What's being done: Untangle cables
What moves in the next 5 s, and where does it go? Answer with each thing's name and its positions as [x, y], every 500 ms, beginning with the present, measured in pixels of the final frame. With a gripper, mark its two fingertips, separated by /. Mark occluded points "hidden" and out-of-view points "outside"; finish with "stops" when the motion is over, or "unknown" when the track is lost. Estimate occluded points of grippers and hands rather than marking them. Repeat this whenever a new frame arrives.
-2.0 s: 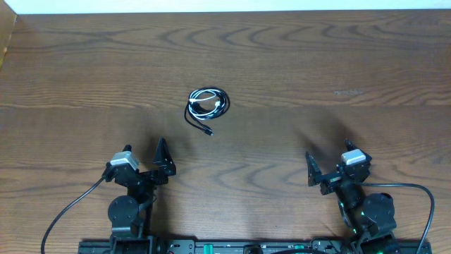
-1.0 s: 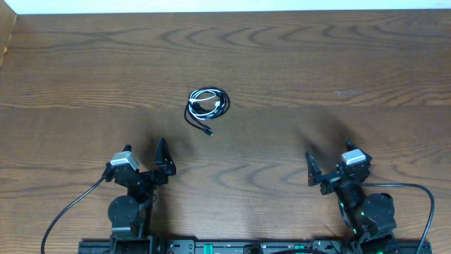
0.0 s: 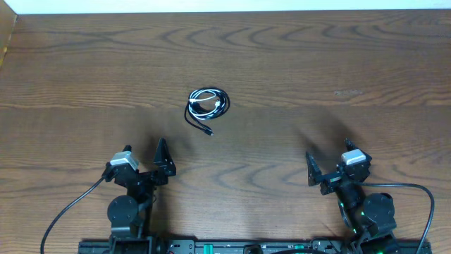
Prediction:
robot's left gripper: [131, 146]/[163, 141] [117, 146]/[153, 138] [120, 135]/[157, 124] [130, 140]/[164, 130] [148, 140]/[150, 139] [146, 141]/[156, 138] [138, 143]/[164, 135] [134, 142]/[168, 131] [134, 140]/[168, 130] [132, 140]/[167, 129] [129, 143]/[163, 131]

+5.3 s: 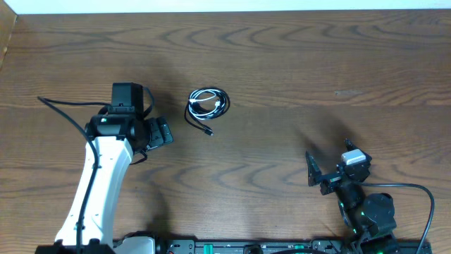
robot's left gripper: [131, 146]/[165, 135] [132, 148]/[165, 136] [130, 146]/[163, 134] [127, 147]/[160, 135] [127, 147]/[160, 136] [127, 147]/[160, 136] [127, 147]/[160, 135] [128, 138]/[160, 126] [125, 129]/[157, 117] [133, 130]/[164, 118] [141, 130]/[170, 118]

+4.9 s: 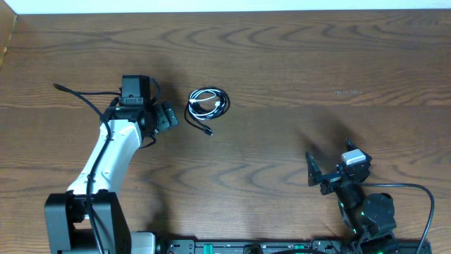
robot's left gripper: [140, 130]/[170, 117] [142, 125]/[172, 112] [149, 126]/[176, 111] [163, 110]/[164, 109] [164, 118]/[190, 105] stops

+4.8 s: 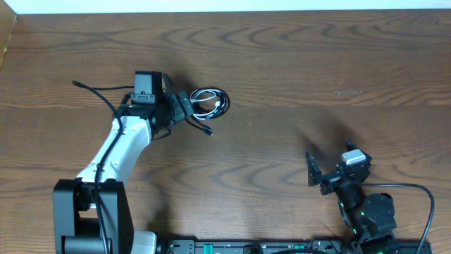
black coiled cable: [208, 108] [208, 108] [208, 108] [206, 111] [204, 119] [204, 126] [202, 127] [198, 132] [181, 146] [178, 148] [178, 148]
white coiled cable: [206, 104] [206, 104] [206, 104] [206, 108] [206, 116] [205, 122] [203, 124] [199, 129] [182, 143] [178, 146] [178, 146]
robot's left gripper: [164, 118]/[191, 105] [164, 118]/[191, 105] [179, 108]/[181, 107] [189, 115]/[201, 110] [190, 122]/[191, 122] [179, 117]/[195, 115] [206, 122]/[218, 121] [209, 141]/[217, 141] [181, 159]/[193, 159] [182, 133]/[201, 132] [180, 133]/[201, 132]

